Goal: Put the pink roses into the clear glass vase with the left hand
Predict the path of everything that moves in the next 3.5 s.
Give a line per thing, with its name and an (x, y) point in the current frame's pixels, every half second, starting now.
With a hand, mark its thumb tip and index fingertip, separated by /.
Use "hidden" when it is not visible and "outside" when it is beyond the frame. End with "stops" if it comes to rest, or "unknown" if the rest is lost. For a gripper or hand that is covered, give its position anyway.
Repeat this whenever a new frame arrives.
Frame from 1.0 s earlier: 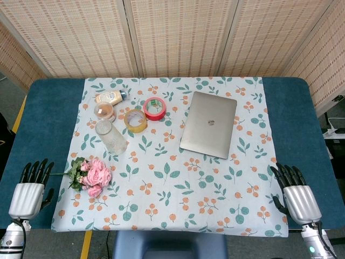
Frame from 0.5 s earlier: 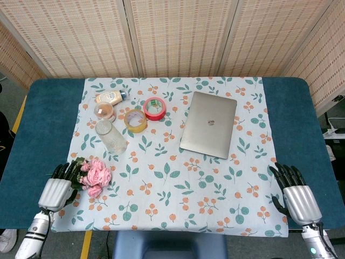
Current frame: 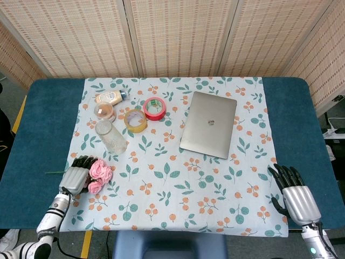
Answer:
pink rose bouquet: (90, 175) (90, 172) (69, 148) (45, 118) (69, 107) (96, 119) (107, 120) (103, 119)
left robot hand: (87, 189)/(96, 159) (86, 179)/(88, 162) (69, 155)/(70, 143) (56, 125)/(54, 115) (77, 118)/(75, 108) (95, 131)/(94, 121) (107, 142)/(95, 122) (71, 158)/(69, 131)

